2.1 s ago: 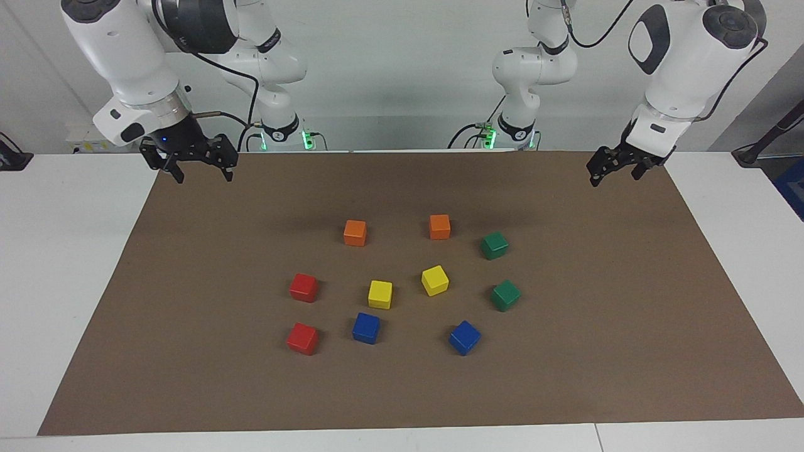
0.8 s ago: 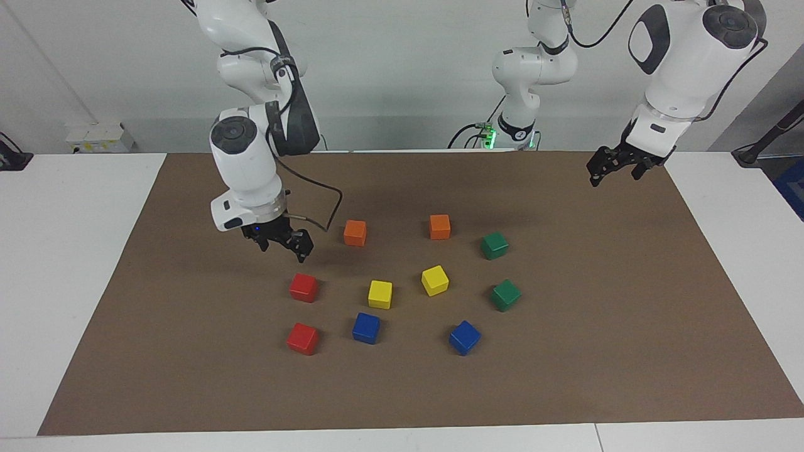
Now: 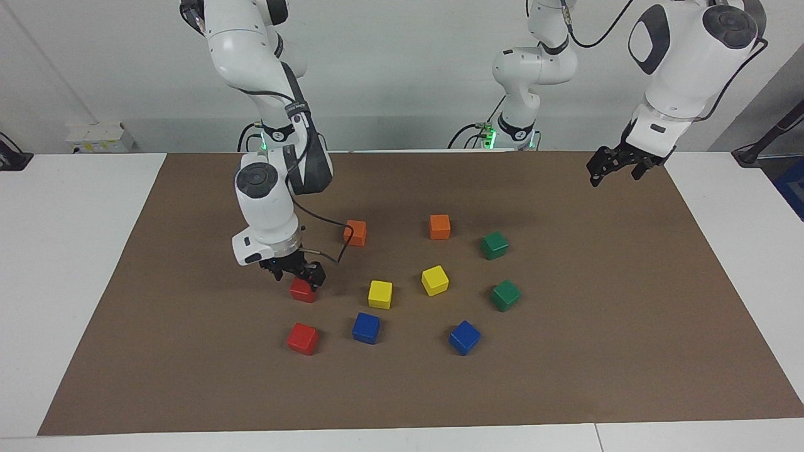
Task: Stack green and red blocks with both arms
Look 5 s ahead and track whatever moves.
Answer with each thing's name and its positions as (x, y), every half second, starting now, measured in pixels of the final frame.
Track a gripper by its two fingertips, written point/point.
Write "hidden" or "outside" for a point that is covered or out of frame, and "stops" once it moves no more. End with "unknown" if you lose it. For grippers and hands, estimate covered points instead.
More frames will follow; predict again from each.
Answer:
red block: (304, 288) (304, 288) (265, 285) (220, 282) stops
green block: (494, 246) (494, 246) (494, 246) (494, 246) (494, 246) (500, 246) (588, 250) (588, 258) stops
robot's left gripper: (597, 182)/(635, 175) (592, 185)/(629, 177) (524, 242)/(557, 235) (496, 256)/(526, 247) (480, 258)/(508, 248) (487, 252)/(504, 248) (573, 255)/(592, 255) (576, 268)/(595, 268) (576, 267)/(609, 267) (512, 301)/(542, 288) (507, 318)/(531, 299)
robot's right gripper: (285, 283)/(317, 293) (294, 290)/(314, 296) (278, 291)/(298, 295) (208, 284)/(229, 285) (213, 289)/(234, 289) (206, 290)/(237, 290) (219, 285)/(259, 288) (271, 314)/(307, 326) (280, 332)/(316, 343) (284, 341)/(319, 352) (290, 345)/(310, 351)

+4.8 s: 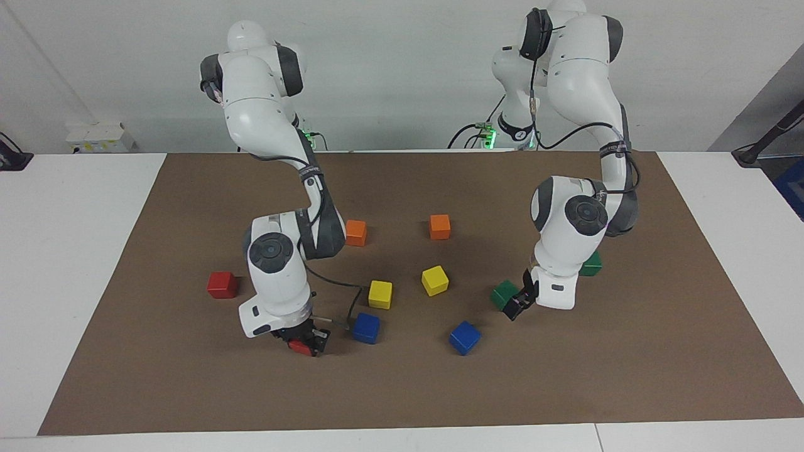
red block: (301, 340) (281, 327) (216, 286) (214, 278) stops
green block: (505, 295) (504, 295) (531, 280) (593, 254) stops
robot's left gripper: (514, 317)/(538, 298) (493, 315)/(517, 296) (524, 295)/(541, 286) (583, 263)/(604, 261) (590, 255)/(610, 256) (588, 261)/(608, 261) (585, 260)/(607, 261) (582, 259)/(618, 261) (601, 235)/(643, 235) (586, 219)/(627, 217) (593, 206)/(635, 203)
robot's right gripper: (292, 346)/(313, 352) (268, 332)/(290, 336) (207, 291)/(229, 293) (208, 287)/(229, 288) (209, 287)/(231, 288) (209, 288)/(230, 289) (210, 286)/(231, 286) (204, 286)/(226, 288) (198, 284)/(232, 286) (182, 273)/(221, 275) (177, 213)/(222, 213)

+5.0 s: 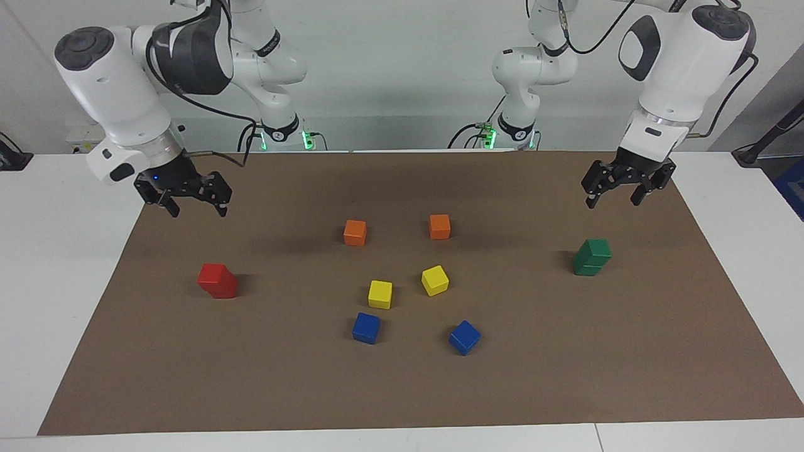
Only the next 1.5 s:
robot's left gripper: (593, 206)/(635, 203) (593, 178)/(632, 172) (595, 183)/(634, 177) (593, 186)/(634, 182)
robot's right gripper: (177, 213)/(222, 213) (183, 189)/(226, 189) (180, 189)/(223, 189) (184, 184)/(228, 183)

